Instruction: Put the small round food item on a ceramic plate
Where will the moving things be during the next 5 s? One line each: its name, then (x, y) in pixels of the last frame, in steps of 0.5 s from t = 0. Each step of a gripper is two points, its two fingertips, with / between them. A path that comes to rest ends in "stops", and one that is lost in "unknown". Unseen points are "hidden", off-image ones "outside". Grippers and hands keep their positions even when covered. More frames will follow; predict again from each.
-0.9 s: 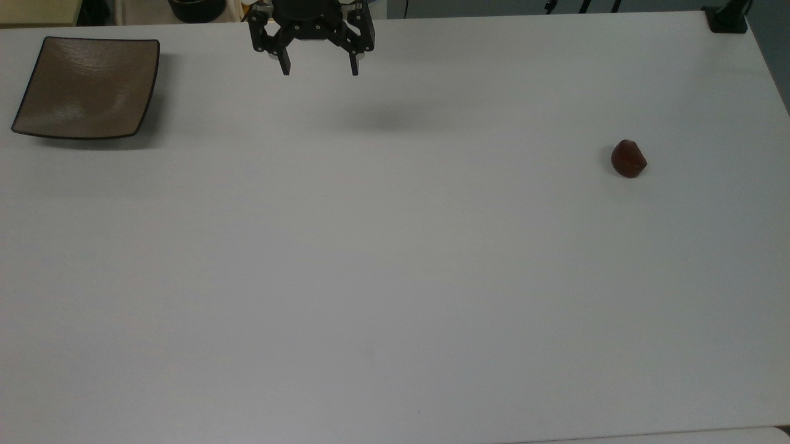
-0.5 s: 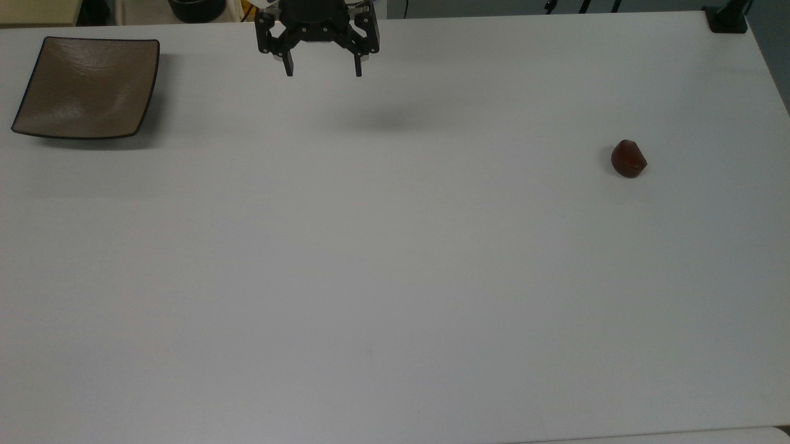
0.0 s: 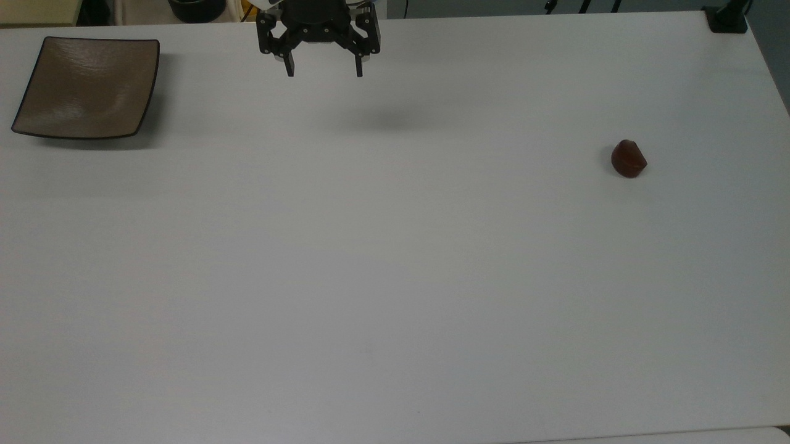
small round reddish-brown food item: (628, 159) (628, 159) (628, 159) (628, 159) (628, 159) (628, 159) (628, 159) (633, 159) (622, 143) (494, 99) (330, 68)
gripper: (294, 72)/(356, 73) (293, 72)/(355, 73) (308, 71)/(371, 71) (431, 94)/(493, 86) (563, 109)/(619, 94) (595, 145)/(643, 134) (608, 166)/(655, 154) (623, 167)/(638, 163) (626, 153)/(631, 151) (497, 103)/(502, 103) (323, 63)/(330, 63)

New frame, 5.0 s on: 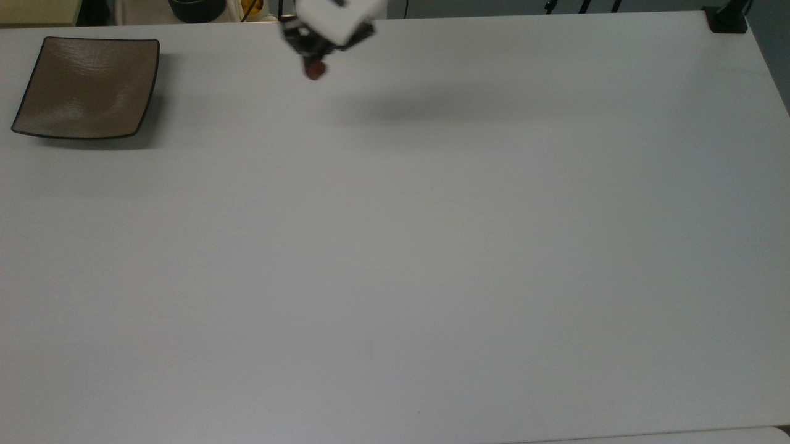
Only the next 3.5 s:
small round reddish-brown food item: (315, 65) (146, 70) (104, 75) (102, 89) stops
gripper: (306, 61)/(312, 61) (141, 67)/(148, 68) (96, 73)/(109, 73) (74, 75)/(133, 77) (95, 91)/(155, 93) (184, 102)/(242, 105) (316, 85)/(378, 86) (319, 65)/(383, 71)

